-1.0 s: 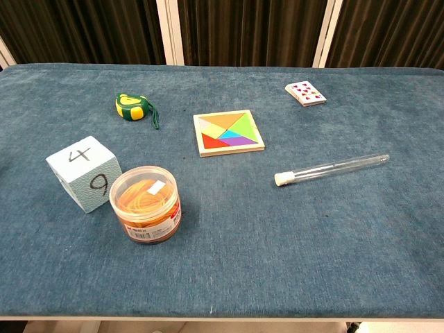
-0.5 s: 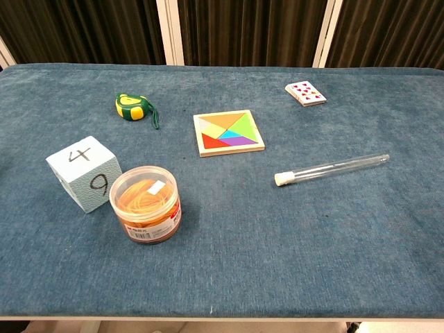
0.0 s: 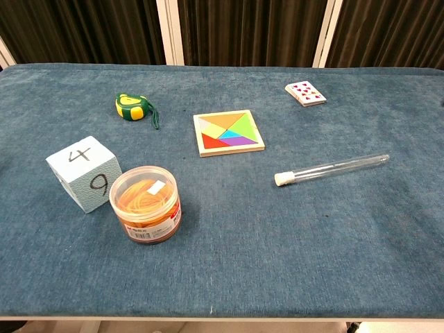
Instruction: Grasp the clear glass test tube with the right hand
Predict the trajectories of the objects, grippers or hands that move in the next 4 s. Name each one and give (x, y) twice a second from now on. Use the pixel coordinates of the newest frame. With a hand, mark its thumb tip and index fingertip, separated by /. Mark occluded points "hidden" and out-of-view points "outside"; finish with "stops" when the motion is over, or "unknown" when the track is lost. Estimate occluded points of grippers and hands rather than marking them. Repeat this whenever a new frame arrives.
clear glass test tube with white stopper: (332, 170) (332, 170) (332, 170) (332, 170) (331, 170) (329, 169) (326, 167) (320, 158) (313, 137)
right robot hand: outside (387, 155)/(366, 134) (352, 168)/(336, 151) (341, 174)/(325, 159) (334, 174)/(320, 161) (330, 174)/(317, 161) (324, 173)/(314, 163) (317, 165)/(310, 158) (311, 144)/(302, 136)

